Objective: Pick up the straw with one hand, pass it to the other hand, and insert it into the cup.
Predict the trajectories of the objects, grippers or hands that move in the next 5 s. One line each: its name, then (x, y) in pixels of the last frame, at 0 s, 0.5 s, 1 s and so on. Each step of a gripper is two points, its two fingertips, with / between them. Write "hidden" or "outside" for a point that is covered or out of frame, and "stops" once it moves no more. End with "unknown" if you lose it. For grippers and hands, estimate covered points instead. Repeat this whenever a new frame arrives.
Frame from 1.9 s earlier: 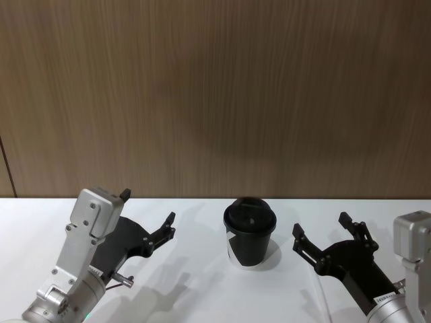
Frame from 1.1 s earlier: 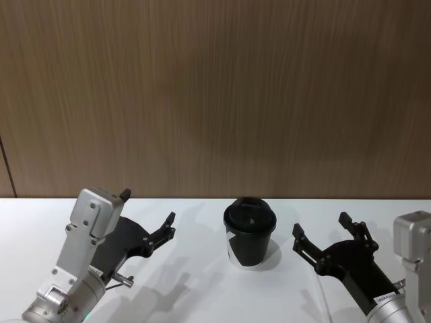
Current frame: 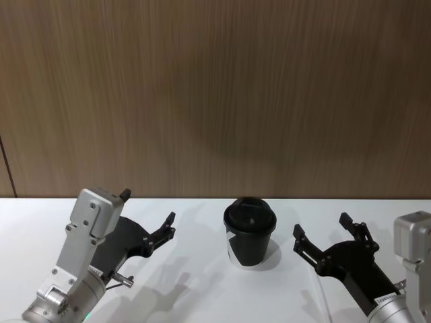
robot's right gripper: (299, 230)/(344, 218) (303, 244)/(348, 231) (303, 256)/(347, 240) (301, 268)/(344, 252) (302, 283)/(344, 269) (305, 296)/(348, 282) (311, 302)/(353, 290) (314, 308)/(356, 295) (313, 313)/(355, 298) (308, 314)/(348, 299) (307, 313)/(347, 300)

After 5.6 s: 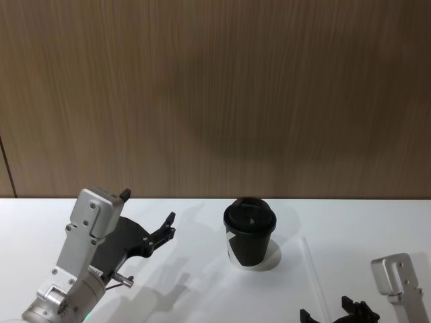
white plastic straw: (315, 281) (315, 281) (309, 279) (301, 279) (309, 269) (324, 253) (344, 223) (333, 203) (307, 192) (277, 186) (254, 178)
robot's right gripper: (304, 316)/(345, 302) (310, 313)/(335, 304) (320, 311)/(328, 309) (324, 311)/(326, 311) (326, 308)/(328, 307) (349, 287)/(351, 287) (375, 258)/(377, 257) (371, 238)/(372, 237) (353, 225)/(354, 224) (329, 216)/(330, 214) (304, 209)/(305, 207)

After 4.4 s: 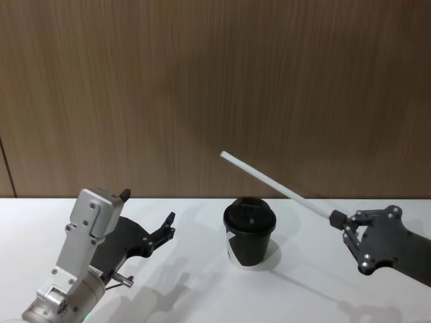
white plastic straw: (281, 187) (258, 180) (235, 172) (219, 166) (215, 164) stops
robot's left gripper: (128, 191)/(171, 214) (128, 191)/(171, 214) (128, 191)/(171, 214) (128, 191)/(171, 214) (128, 191)/(171, 214) (131, 173)/(174, 198) (130, 161)/(172, 185) (140, 169)/(176, 194) (147, 165)/(181, 188) (159, 157)/(189, 177) (169, 153)/(198, 169)
robot's right gripper: (334, 217)/(335, 216) (309, 211)/(310, 209) (293, 201)/(294, 199) (284, 197)/(285, 195) (281, 196)/(282, 194) stops

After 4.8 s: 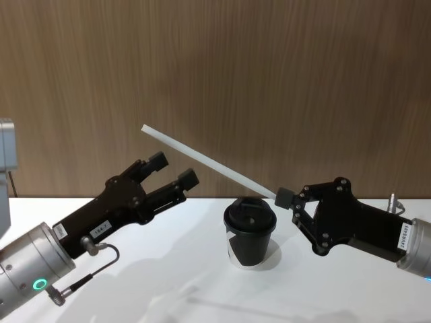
robot's left gripper: (165, 155)/(194, 172) (175, 147)/(204, 162) (183, 142)/(212, 156) (188, 141)/(213, 152) (194, 144)/(205, 148) (196, 146)/(200, 148) (196, 147)/(198, 148) (196, 147)/(197, 148) (198, 147)/(199, 148) (204, 148)/(205, 149) (209, 148)/(211, 150)
robot's right gripper: (280, 196)/(280, 194) (280, 196)/(280, 194) (280, 196)/(280, 194) (280, 196)/(280, 194) (280, 196)/(280, 194) (280, 196)/(280, 194) (280, 196)/(280, 194) (274, 202)/(280, 186) (267, 214)/(284, 173) (266, 222)/(287, 168) (266, 222)/(287, 168)

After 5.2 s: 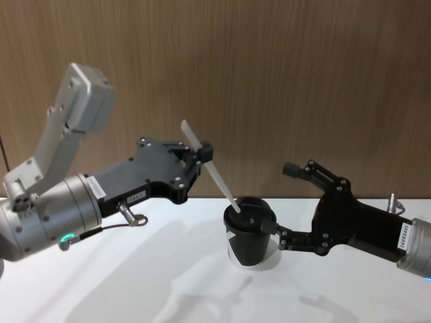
white plastic straw: (211, 167) (212, 163) (215, 161) (218, 164) (223, 168) (227, 170) (231, 172) (234, 174) (236, 181) (242, 205) (248, 227)
robot's left gripper: (209, 146)/(210, 148) (210, 141)/(212, 143) (214, 141)/(215, 142) (217, 144)/(218, 145) (223, 147)/(224, 149) (229, 150)/(230, 151) (232, 152)/(234, 153) (235, 154)/(236, 156) (236, 158)/(237, 159) (235, 153)/(247, 165) (229, 146)/(255, 172)

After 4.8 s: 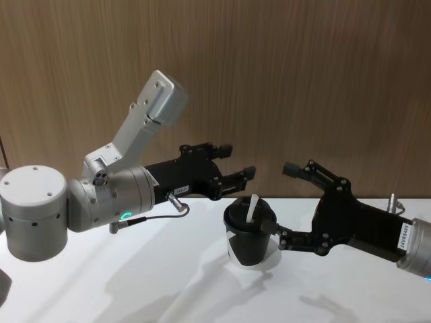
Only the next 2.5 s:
robot's left gripper: (232, 149)/(252, 169) (223, 142)/(255, 173) (209, 134)/(243, 165) (201, 129)/(238, 158) (197, 124)/(235, 153) (198, 126)/(236, 155)
robot's right gripper: (266, 222)/(287, 168) (266, 218)/(288, 165) (268, 186)/(296, 143) (272, 150)/(306, 121) (265, 140)/(300, 118) (257, 140)/(291, 120)

